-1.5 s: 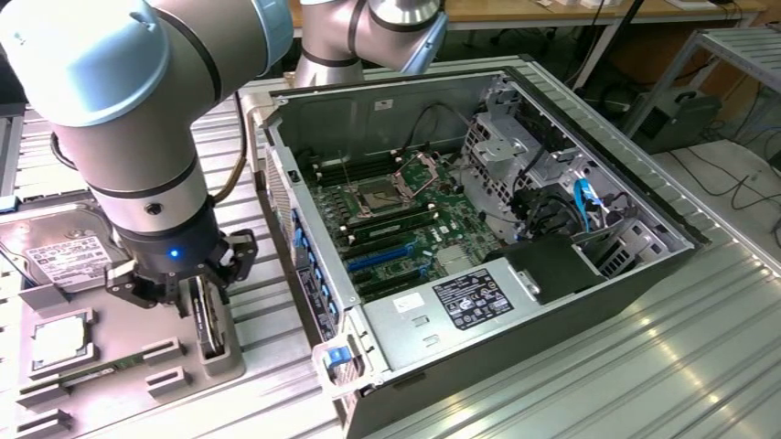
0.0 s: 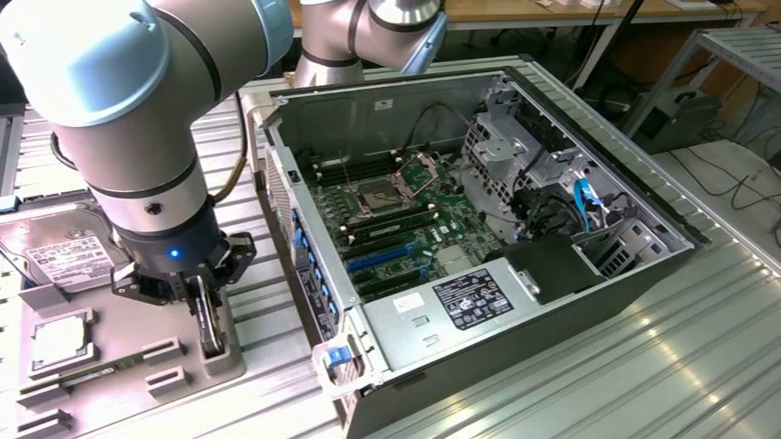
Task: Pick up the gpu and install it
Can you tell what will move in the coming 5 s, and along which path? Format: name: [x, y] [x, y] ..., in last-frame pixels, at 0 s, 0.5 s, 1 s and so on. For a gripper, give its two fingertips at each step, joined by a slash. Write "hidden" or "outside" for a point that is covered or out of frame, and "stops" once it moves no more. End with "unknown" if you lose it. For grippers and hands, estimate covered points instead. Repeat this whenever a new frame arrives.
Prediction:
graphics card: [205, 309] [204, 306] [203, 304] [202, 302] [199, 296] [196, 290] [192, 282] [187, 270] [182, 257] [177, 244] [171, 229]
gripper: [215, 302]/[198, 308] [215, 302]/[198, 307] [214, 299]/[196, 304] [212, 294]/[194, 300] [210, 289]/[192, 294] [207, 282]/[189, 287] [205, 275]/[185, 280] [200, 262]/[180, 268] [196, 251]/[175, 257] [190, 238]/[169, 243] [185, 224]/[162, 229]

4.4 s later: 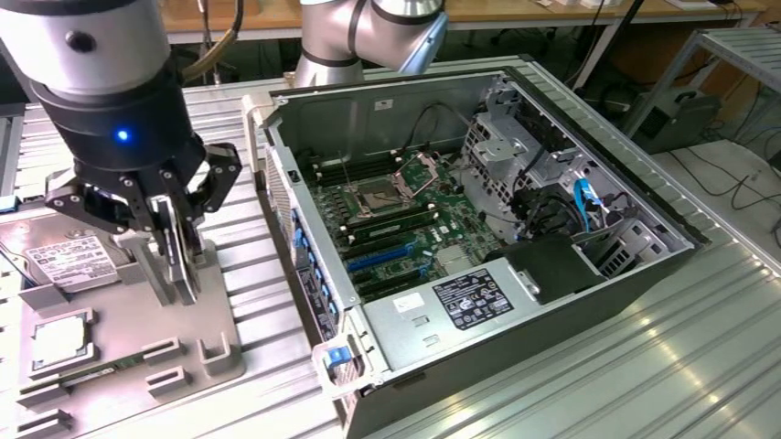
graphics card: [178, 248] [172, 232] [166, 216] [160, 201] [154, 185] [147, 170] [145, 167] [147, 166] [152, 165] stops
gripper: [192, 240]/[170, 246] [186, 226]/[164, 232] [182, 214]/[158, 219] [176, 200]/[152, 206] [169, 181]/[143, 187] [163, 166]/[136, 171] [163, 165]/[136, 170] [165, 164]/[138, 169] [170, 163]/[142, 169] stops

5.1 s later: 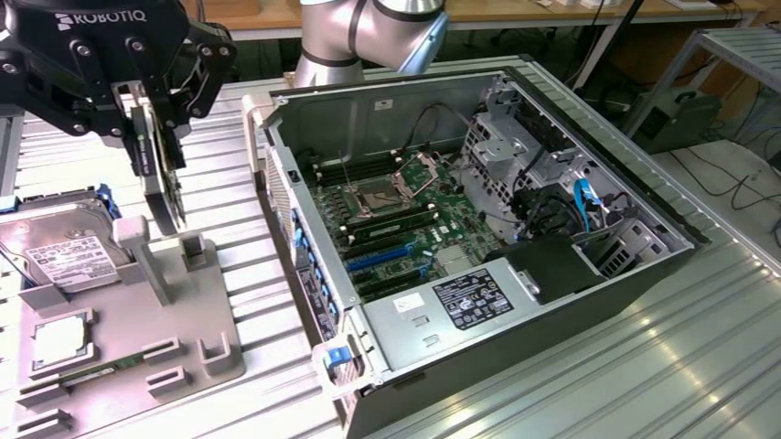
graphics card: [157, 165] [209, 159] [260, 153] [311, 147] [362, 141] [375, 139] [387, 137] [399, 135] [410, 133] [420, 130] [430, 128]
gripper: [175, 163]/[148, 168] [237, 153]/[213, 158] [291, 147]/[269, 151] [342, 141]/[322, 145] [362, 138]/[343, 142] [374, 136]/[355, 140] [386, 134]/[368, 138] [397, 132]/[380, 136] [409, 131]/[391, 134] [420, 129]/[403, 133] [431, 128]/[414, 131]

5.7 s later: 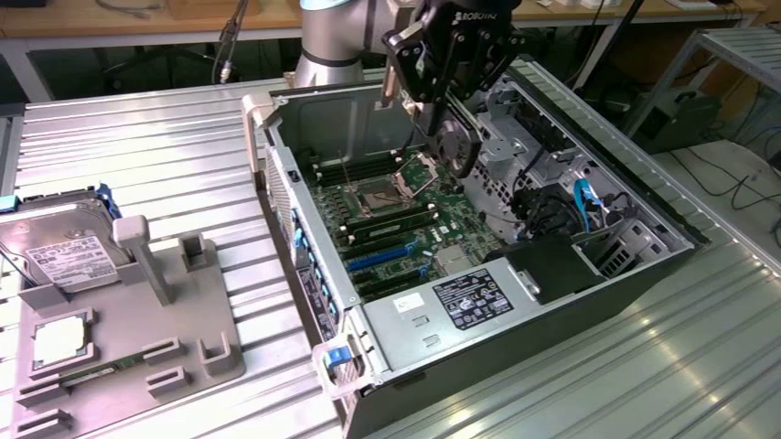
graphics card: [444, 126] [451, 124] [457, 123] [464, 122] [464, 122] [463, 121] [463, 121] [461, 120] stops
gripper: [444, 126]/[428, 129] [451, 126]/[435, 129] [463, 124]/[448, 127] stops

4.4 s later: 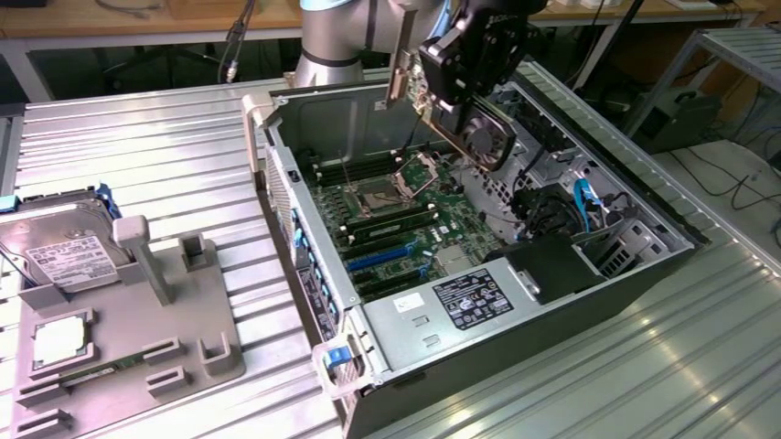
graphics card: [459, 118] [457, 118] [456, 117] [454, 116] [452, 116] [450, 115] [448, 115] [446, 115] stops

